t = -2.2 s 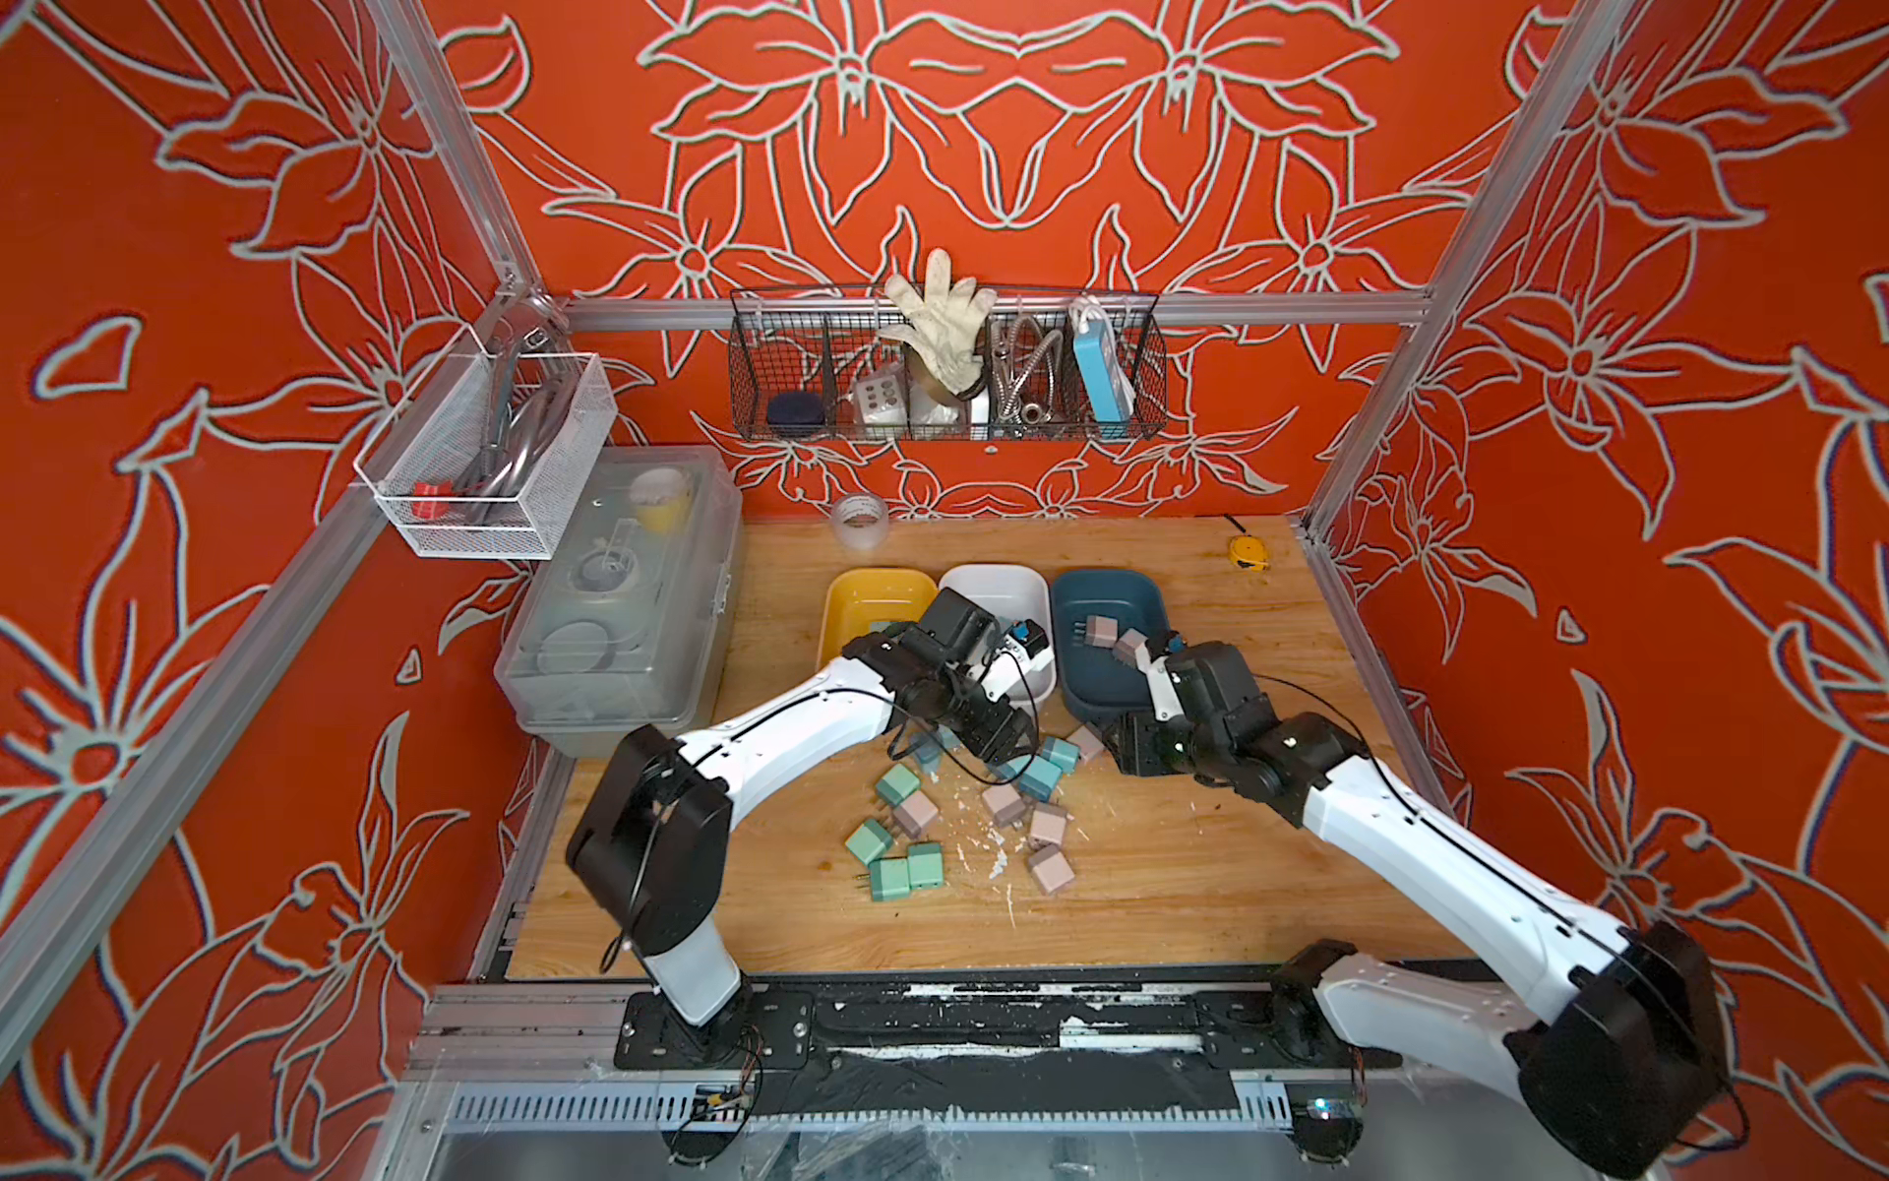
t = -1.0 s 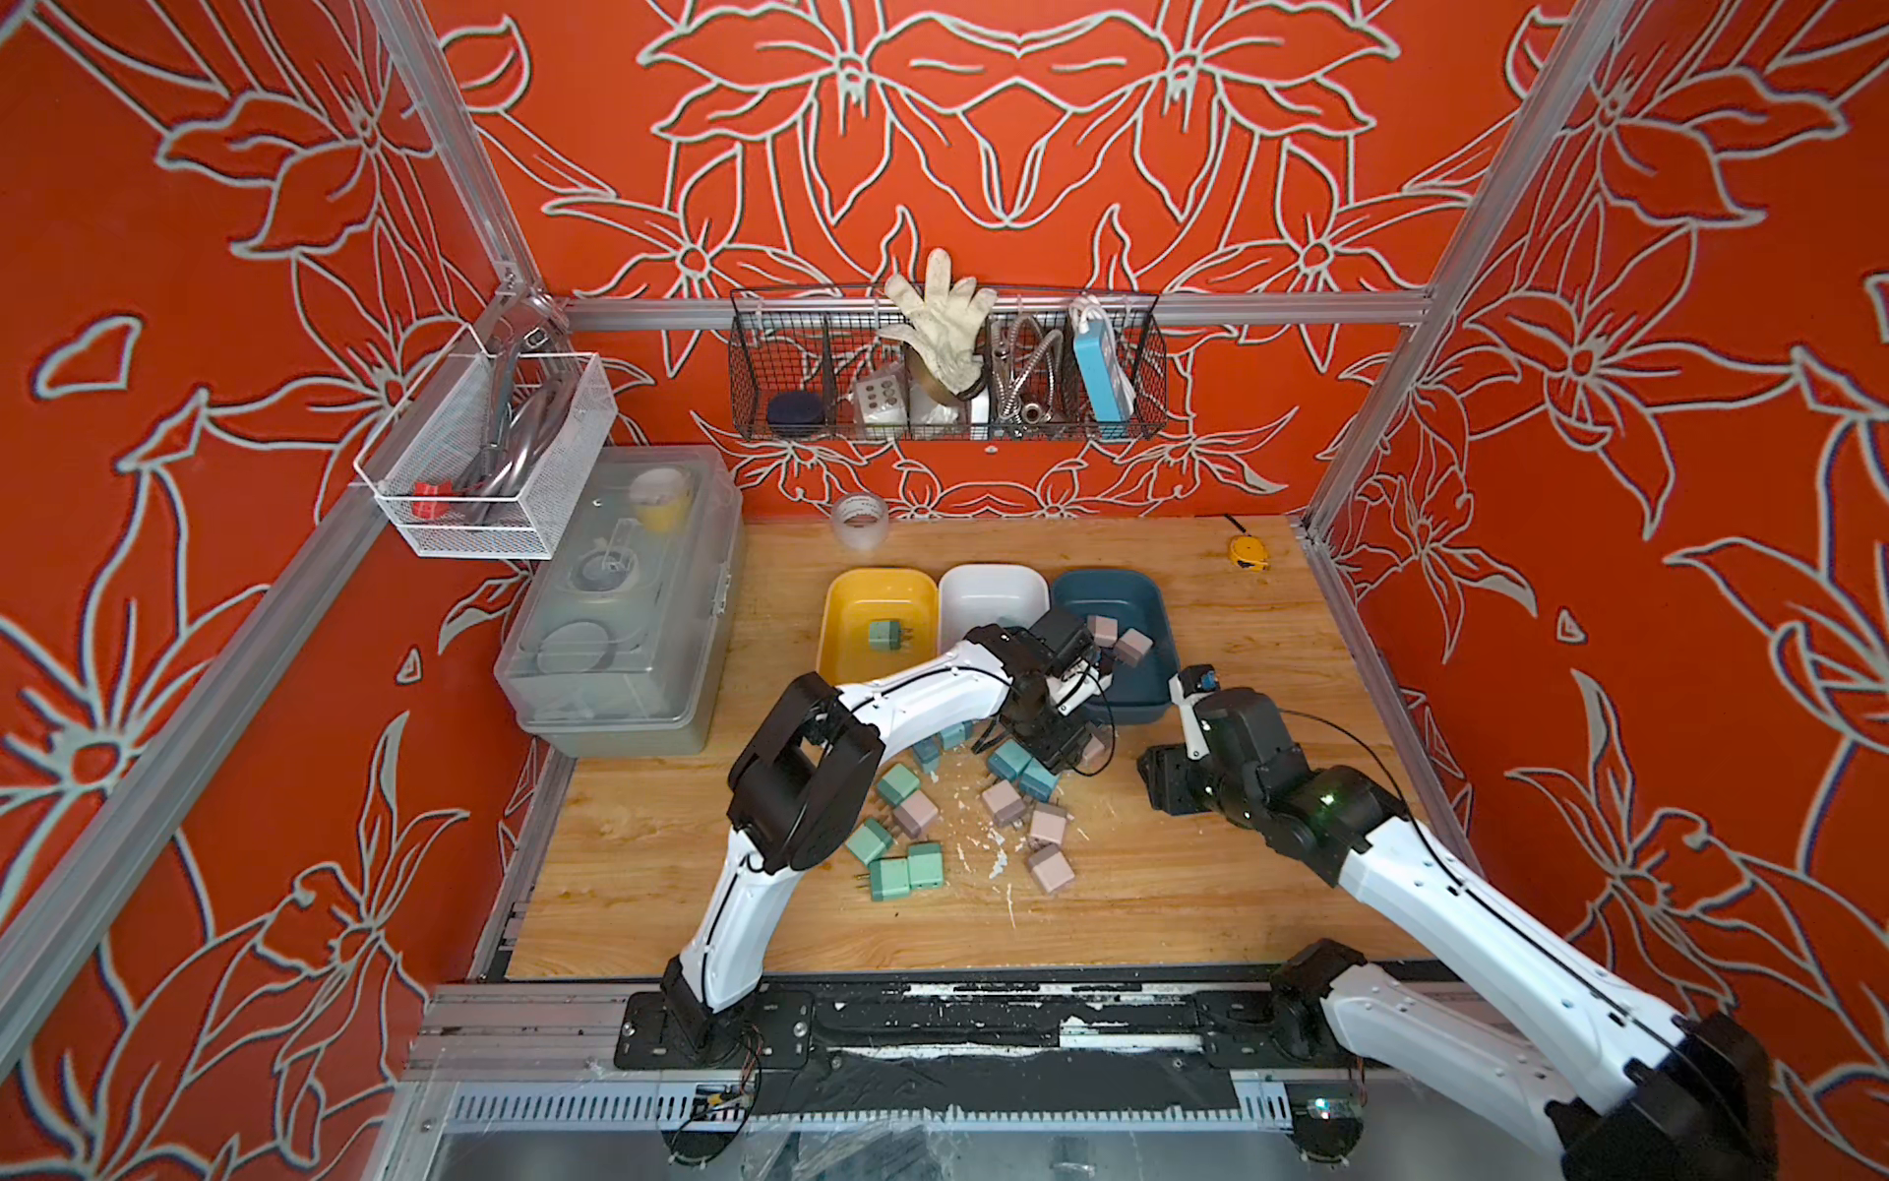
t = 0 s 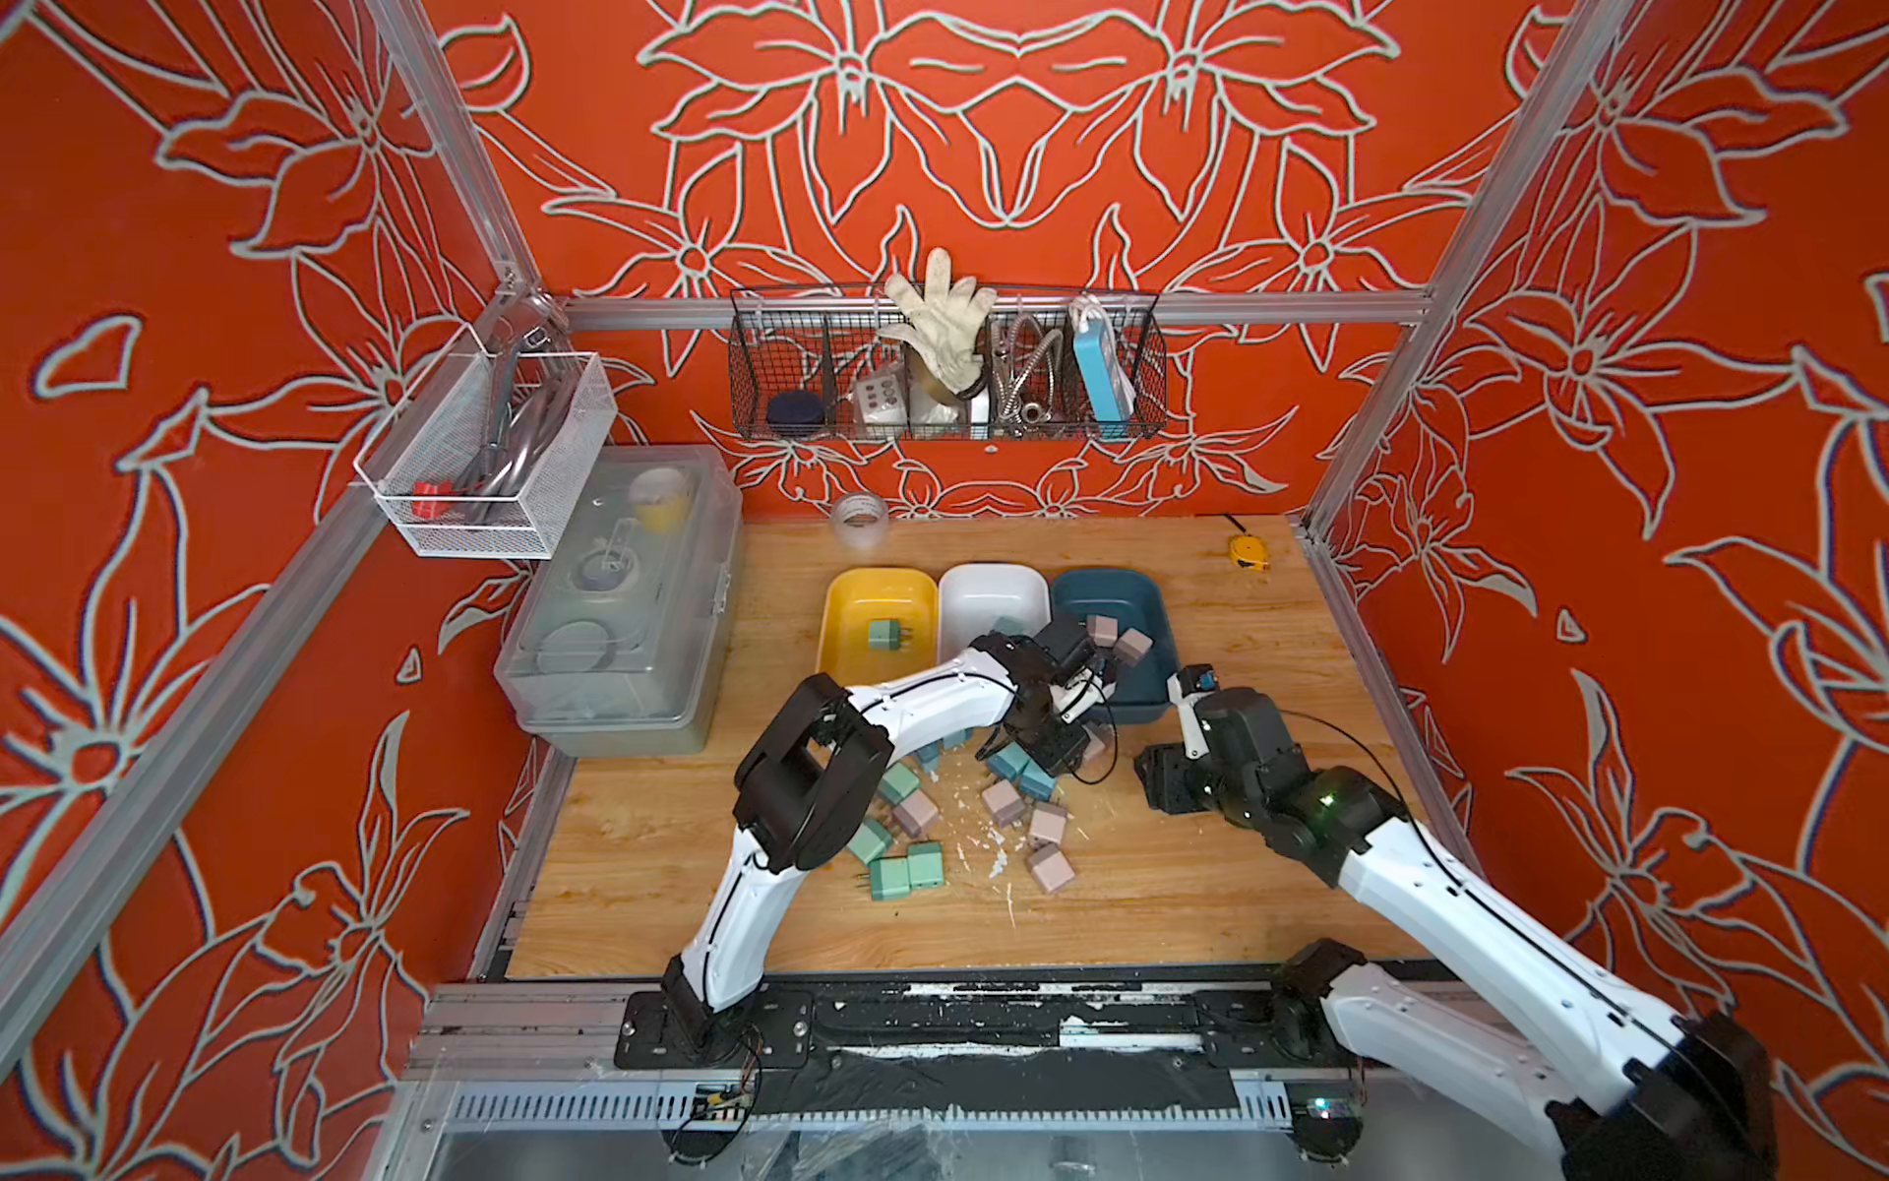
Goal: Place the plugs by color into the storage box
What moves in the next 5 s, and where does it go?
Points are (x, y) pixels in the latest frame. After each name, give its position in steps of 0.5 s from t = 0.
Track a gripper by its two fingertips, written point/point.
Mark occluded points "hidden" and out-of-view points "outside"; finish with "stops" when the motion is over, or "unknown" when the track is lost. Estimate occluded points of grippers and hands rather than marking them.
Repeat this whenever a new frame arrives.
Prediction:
robot's left gripper: (1053, 744)/(1076, 767) (1053, 723)/(1076, 747) (1009, 662)/(1034, 680) (968, 583)/(995, 595) (959, 590)/(998, 609) (959, 580)/(998, 599) (950, 603)/(988, 622) (928, 691)/(963, 717) (947, 739)/(968, 786) stops
robot's right gripper: (1137, 762)/(1184, 758) (1135, 756)/(1181, 752) (1125, 744)/(1171, 740) (1093, 720)/(1138, 711) (1082, 722)/(1125, 712) (1080, 718)/(1123, 708) (1091, 727)/(1136, 716) (1090, 773)/(1132, 761) (1065, 804)/(1103, 789) (1067, 812)/(1108, 796) (1061, 757)/(1110, 741)

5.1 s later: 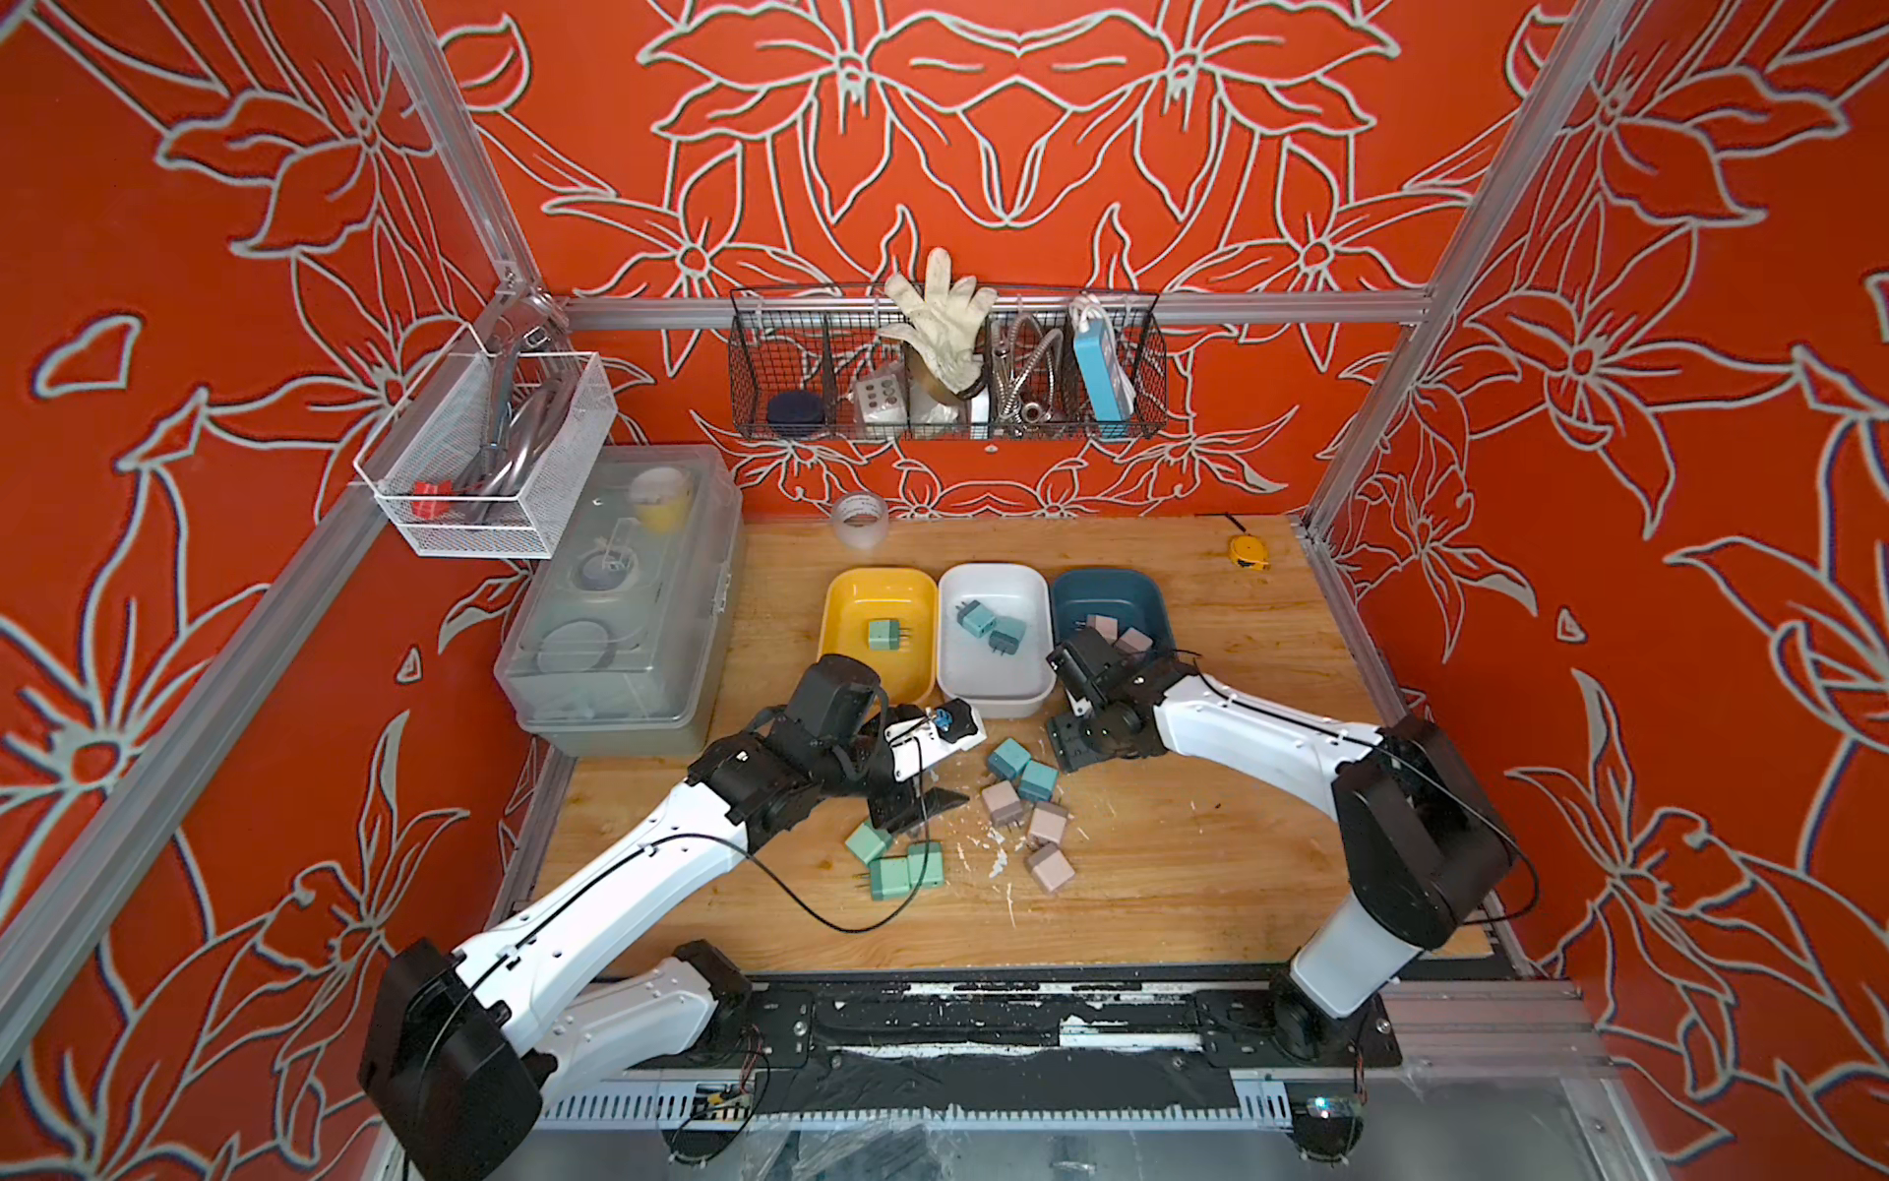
robot's left gripper: (949, 744)/(965, 800) (949, 738)/(966, 795) (948, 735)/(965, 792) (949, 730)/(966, 787) (943, 721)/(962, 779) (951, 698)/(977, 749) stops
robot's right gripper: (1062, 748)/(1112, 732) (1067, 745)/(1115, 731) (1063, 750)/(1103, 740) (1068, 750)/(1100, 742) (1072, 749)/(1104, 741) (1109, 653)/(1143, 652) (1097, 626)/(1129, 624) (1102, 604)/(1133, 601) (1106, 608)/(1146, 605) (1105, 618)/(1146, 615) (1094, 606)/(1134, 606)

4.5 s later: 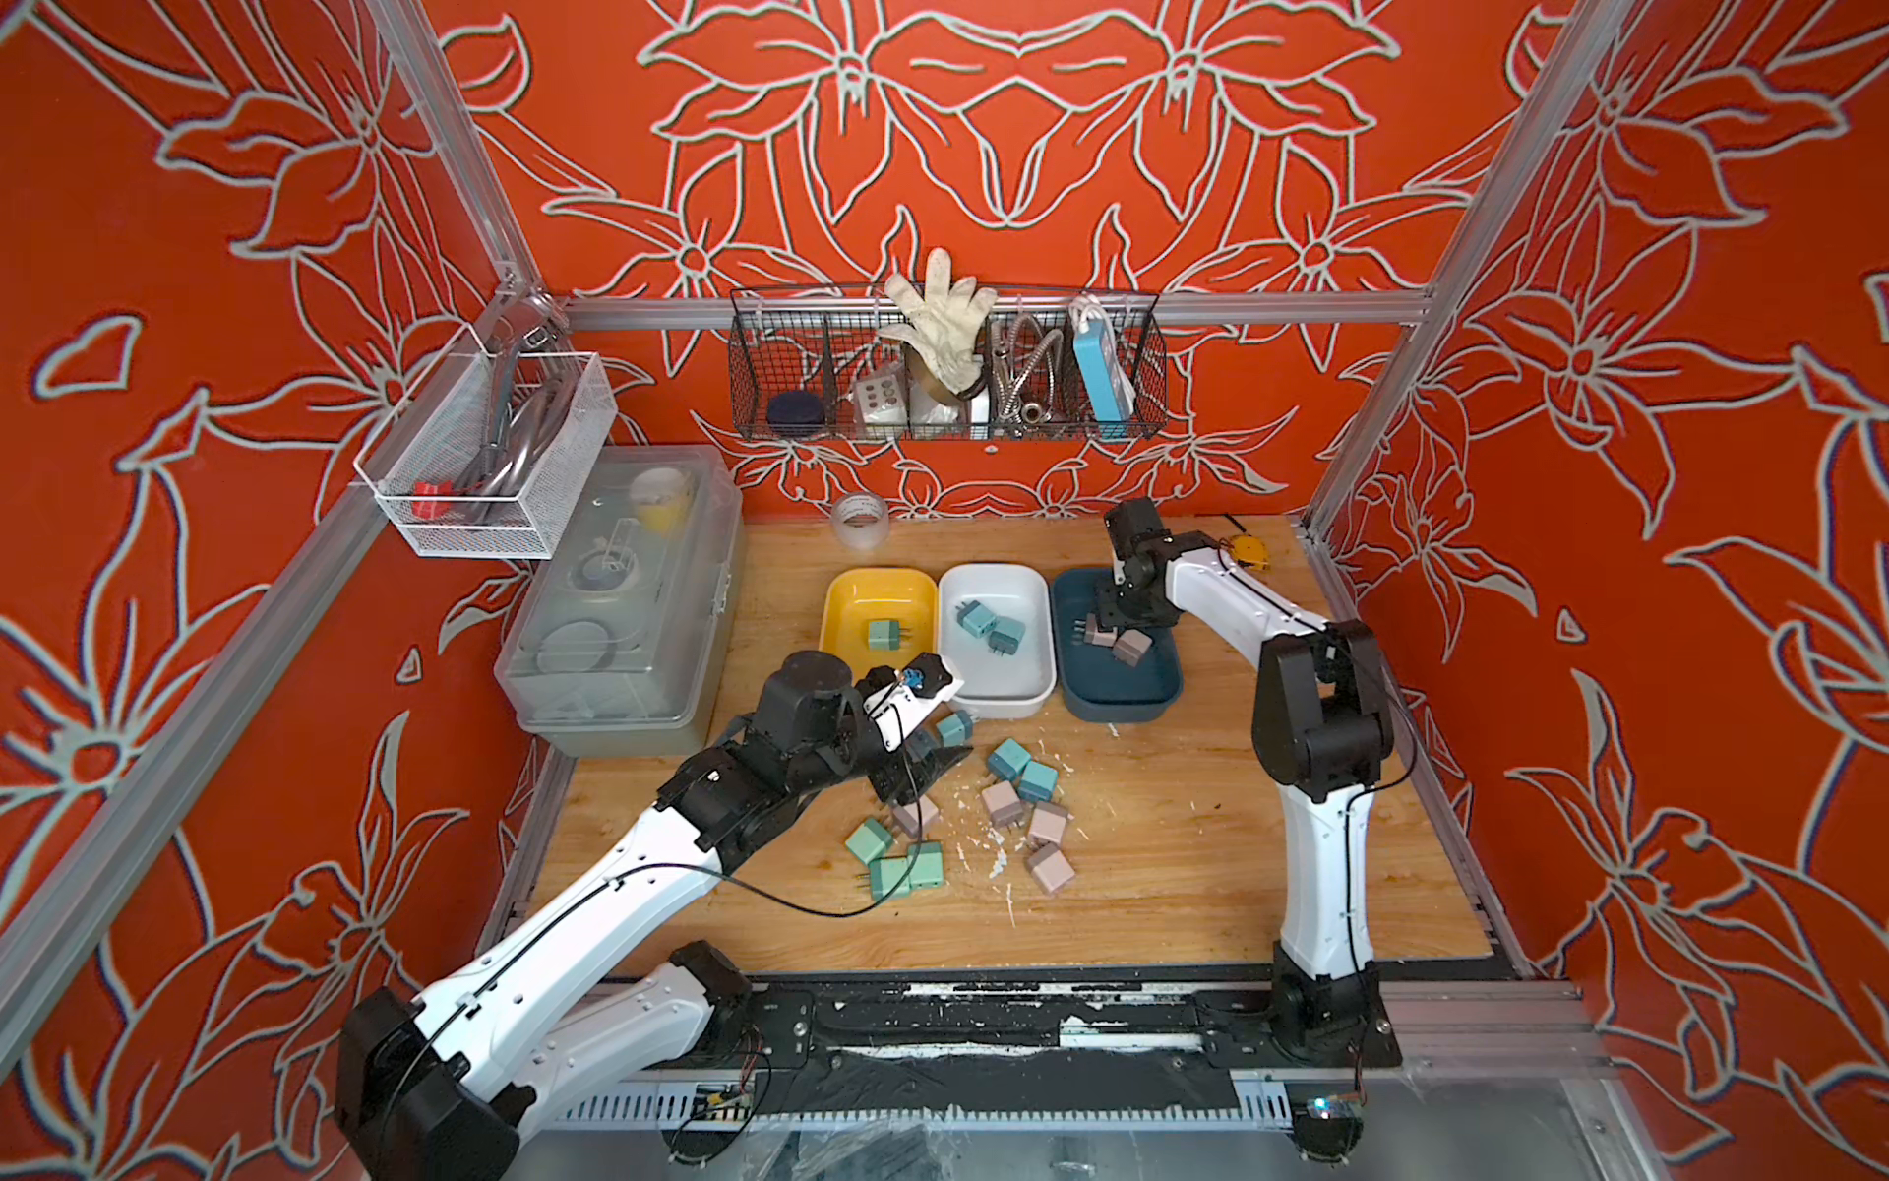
robot's left gripper: (935, 692)/(969, 750) (937, 701)/(974, 755) (939, 685)/(983, 727) (936, 698)/(978, 731) (956, 742)/(991, 767) (990, 807)/(1030, 831) (985, 761)/(1025, 783) (984, 759)/(1021, 778) (993, 764)/(1016, 777) (999, 728)/(1023, 742) (995, 689)/(1020, 700)
robot's right gripper: (1105, 618)/(1146, 615) (1094, 606)/(1134, 606) (1106, 633)/(1148, 636) (1111, 684)/(1153, 687) (1115, 732)/(1155, 732) (1118, 753)/(1157, 749) (1115, 751)/(1154, 747) (1113, 754)/(1152, 749) (1111, 755)/(1150, 749) (1111, 746)/(1150, 741) (1099, 710)/(1136, 710)

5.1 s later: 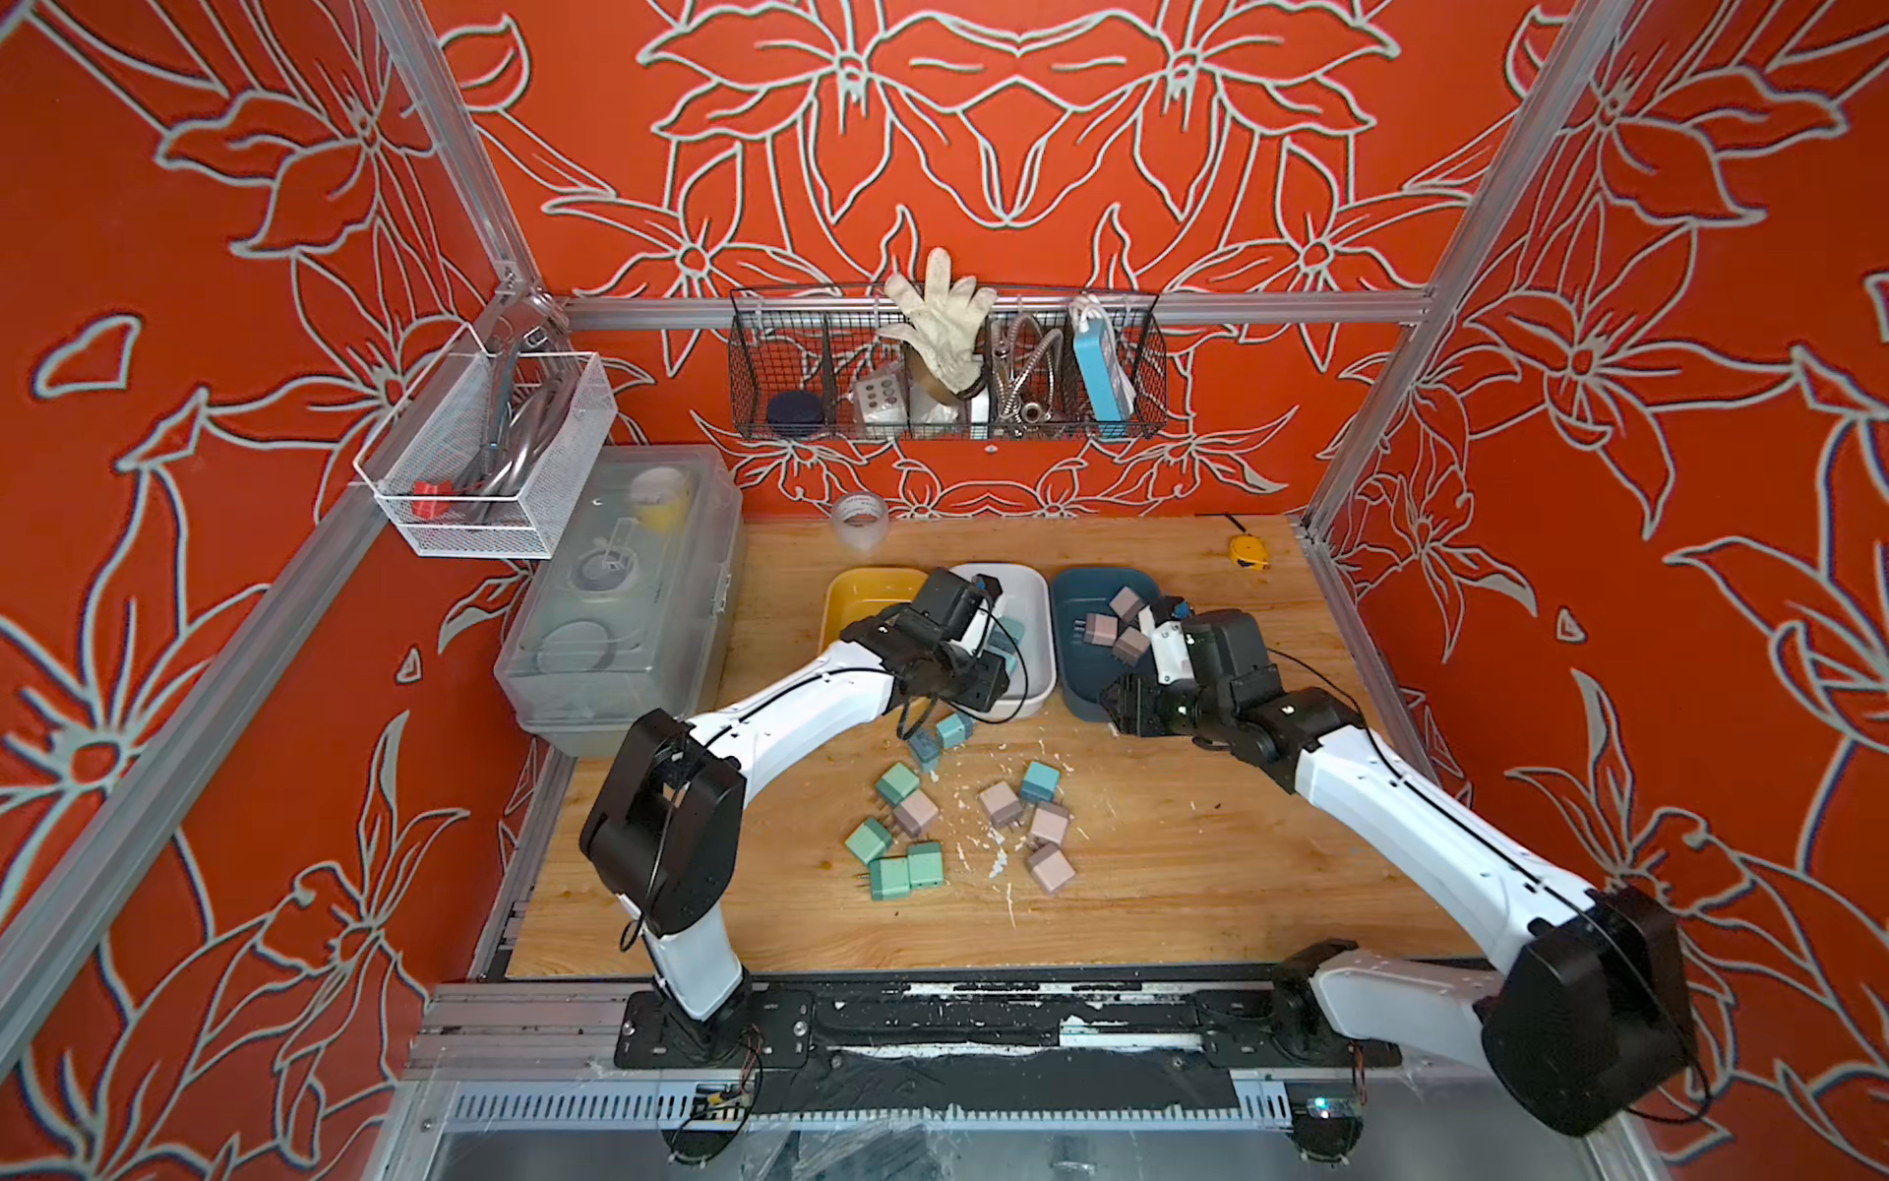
robot's left gripper: (979, 676)/(1005, 684) (980, 643)/(1005, 650) (985, 653)/(1009, 660) (988, 655)/(1011, 662) (985, 652)/(1008, 660) (975, 659)/(1011, 671) (967, 667)/(1005, 678) (941, 654)/(980, 665) (892, 724)/(931, 743) (887, 769)/(920, 795) (889, 776)/(922, 802)
robot's right gripper: (1099, 697)/(1137, 697) (1086, 674)/(1123, 673) (1073, 667)/(1109, 667) (1084, 636)/(1122, 635) (1092, 644)/(1131, 641) (1088, 649)/(1127, 645) (1085, 652)/(1122, 648) (1061, 689)/(1098, 681) (1061, 748)/(1100, 739) (1047, 796)/(1086, 784) (1036, 830)/(1076, 812)

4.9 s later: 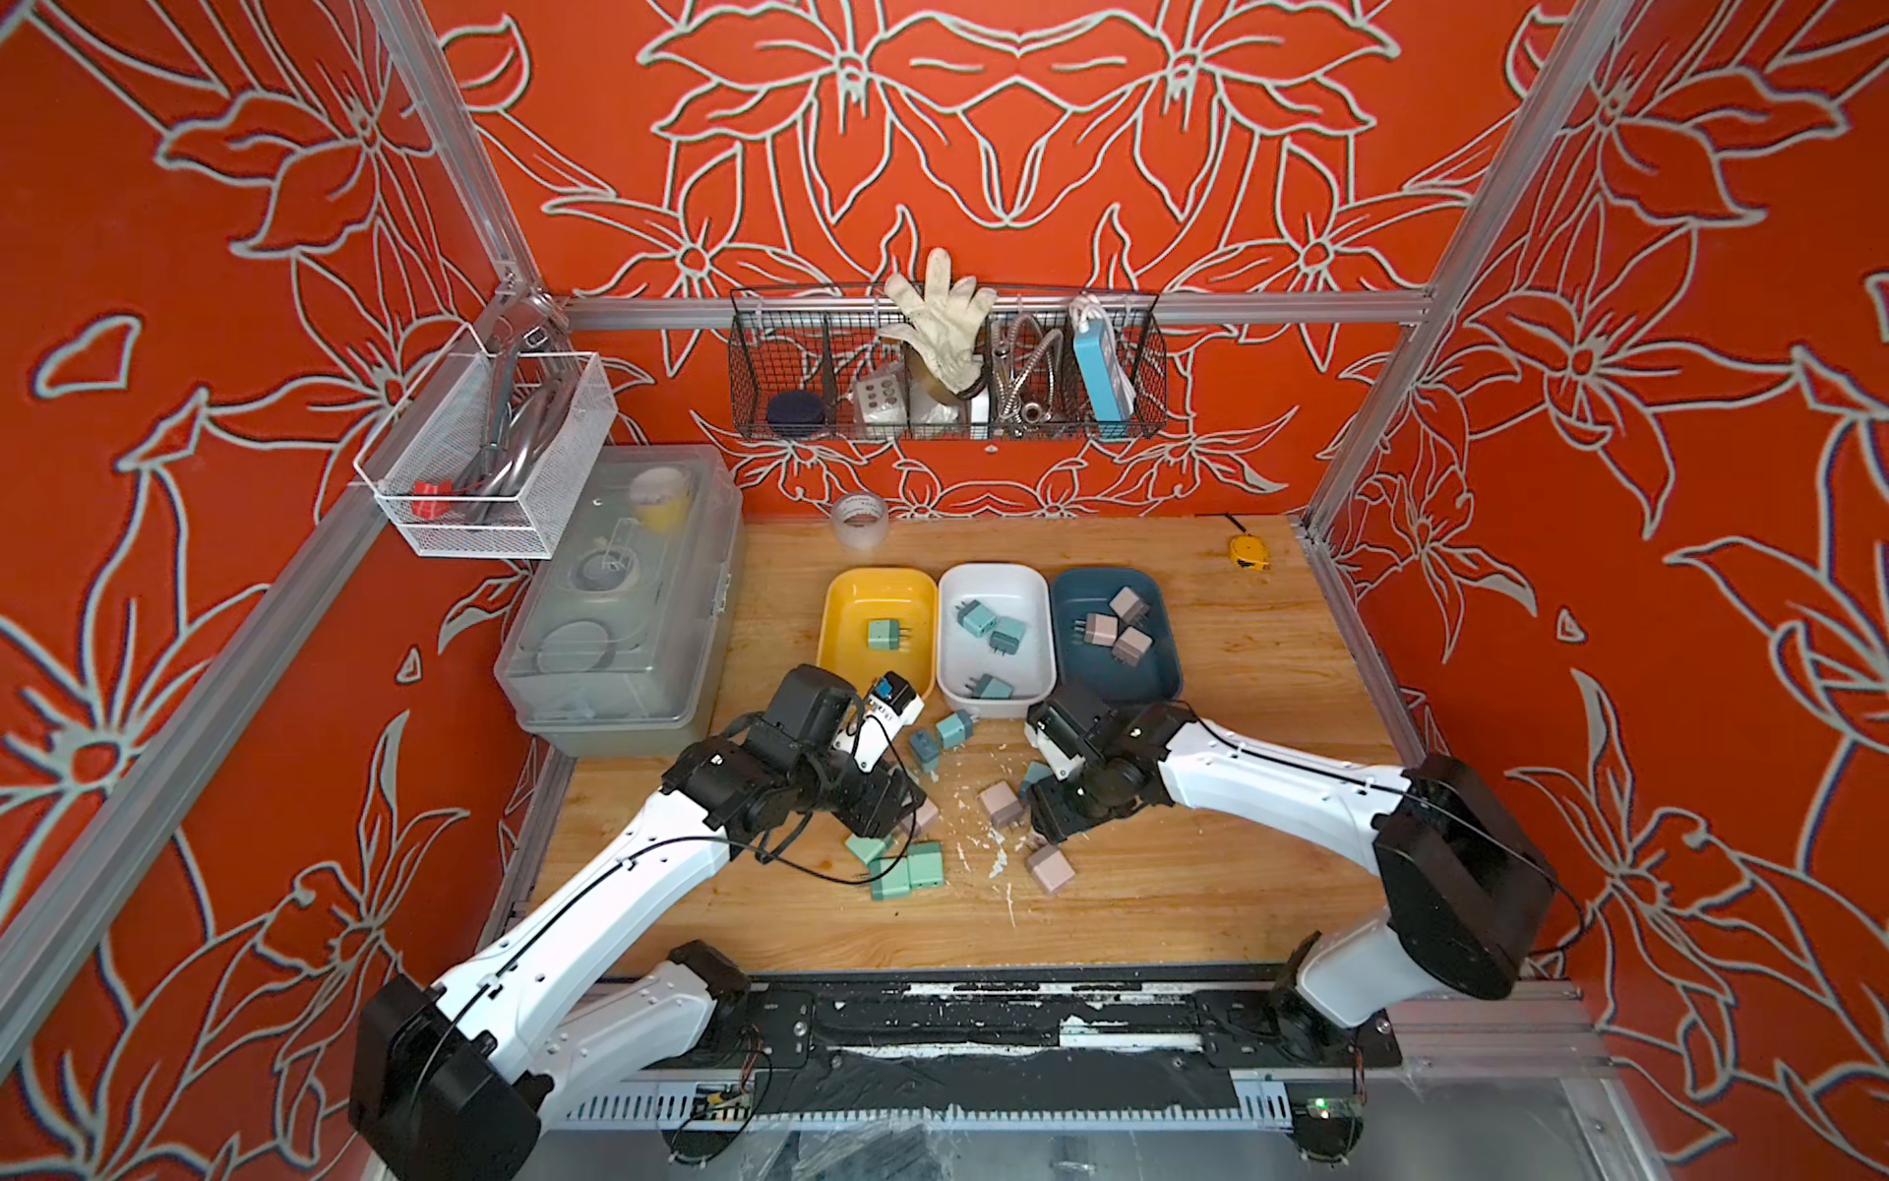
robot's left gripper: (889, 774)/(923, 800) (890, 777)/(923, 803) (890, 777)/(923, 803) (892, 779)/(925, 805) (894, 777)/(926, 802) (921, 715)/(954, 739) (931, 689)/(964, 715) (931, 682)/(966, 711) (938, 690)/(972, 717) (946, 704)/(978, 727) (962, 734)/(991, 755)
robot's right gripper: (1036, 825)/(1076, 808) (1030, 839)/(1071, 818) (1031, 834)/(1069, 814) (1030, 834)/(1065, 816) (1044, 818)/(1075, 802) (1061, 700)/(1095, 689) (1082, 651)/(1113, 647) (1085, 652)/(1133, 643) (1086, 647)/(1135, 641) (1090, 651)/(1130, 648) (1102, 687)/(1143, 687)

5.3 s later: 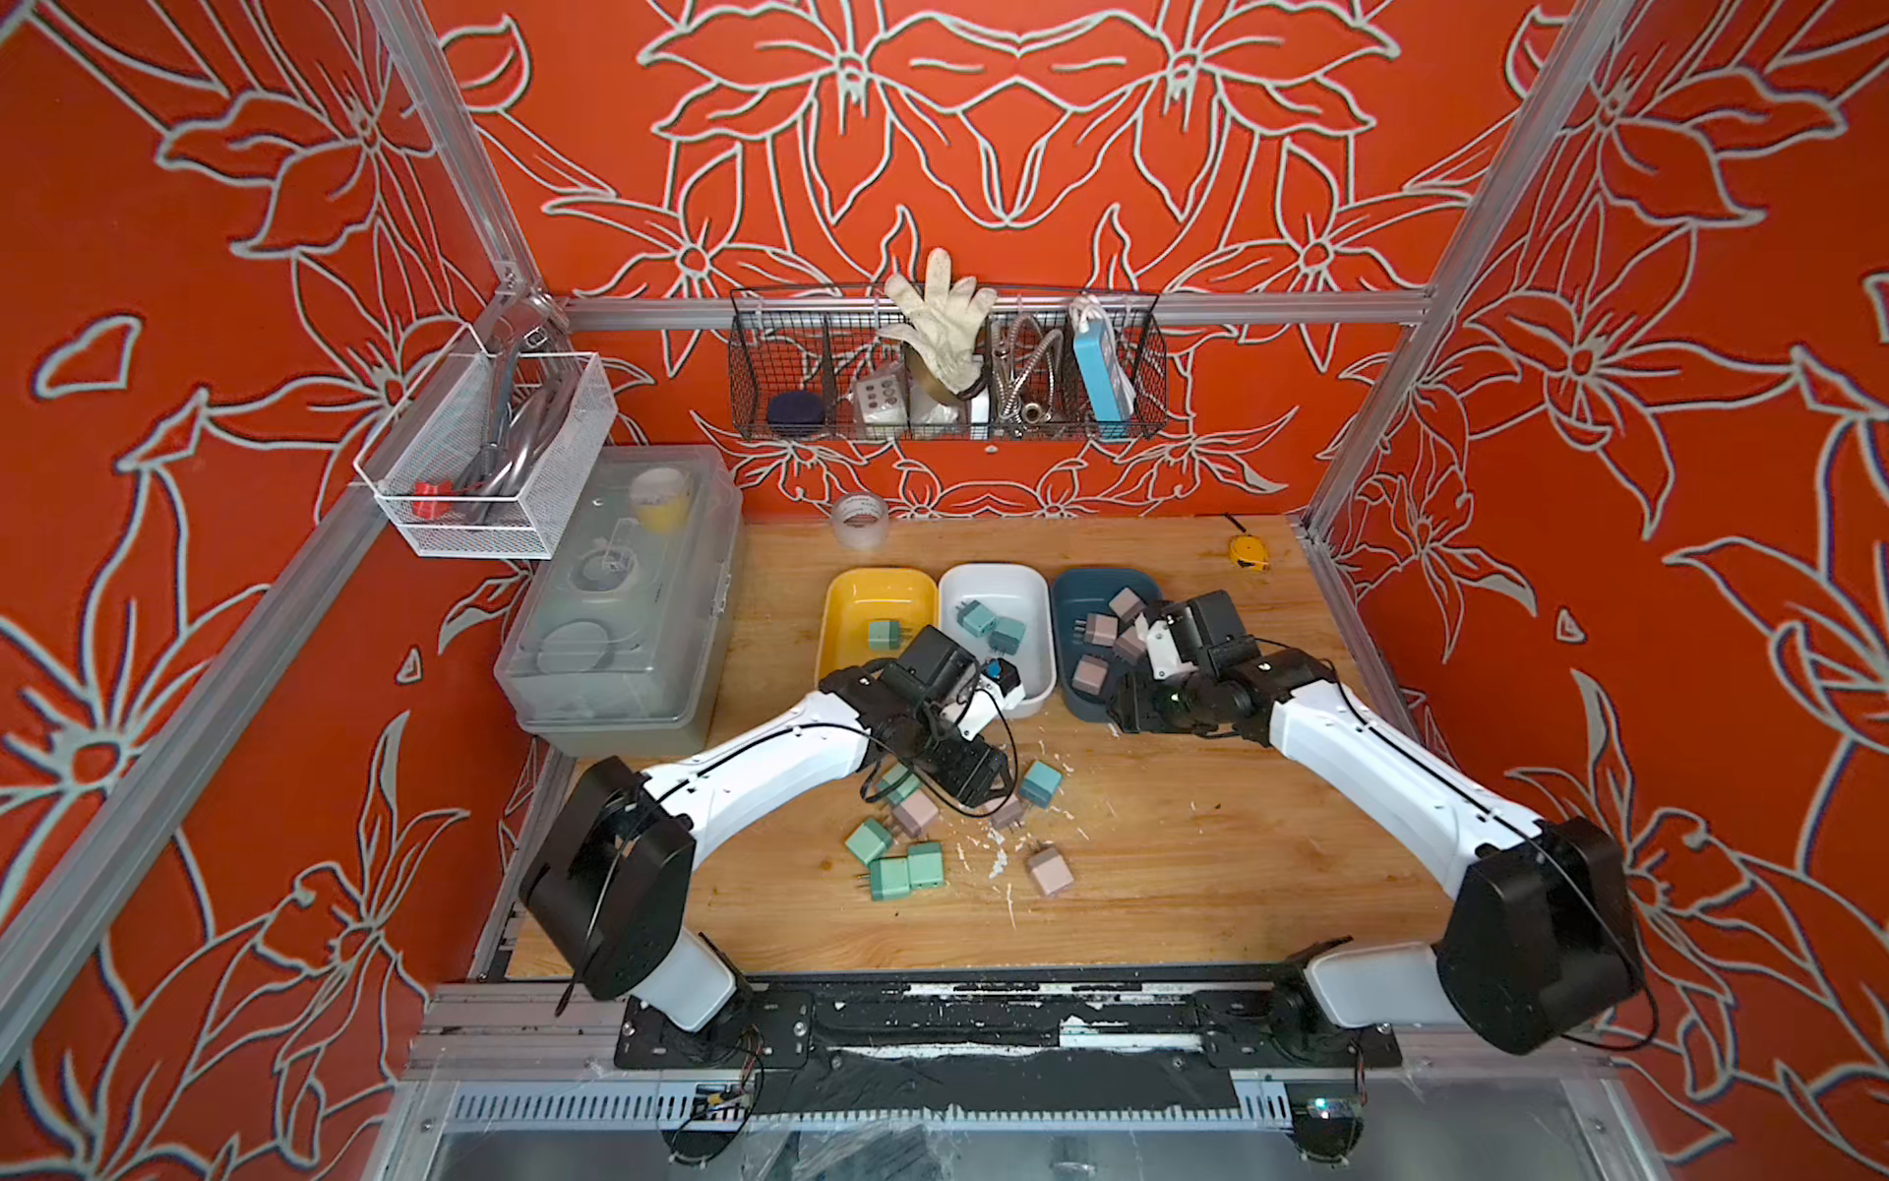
robot's left gripper: (980, 765)/(1010, 790) (1010, 767)/(1046, 799) (1024, 758)/(1058, 786) (1021, 764)/(1049, 788) (1024, 756)/(1049, 778) (1034, 729)/(1059, 752) (1019, 693)/(1045, 714) (1010, 684)/(1037, 704) (1002, 695)/(1034, 718) (1014, 743)/(1023, 748) (1014, 774)/(1043, 797)
robot's right gripper: (1108, 709)/(1148, 709) (1119, 708)/(1164, 709) (1125, 716)/(1175, 716) (1133, 715)/(1185, 714) stops

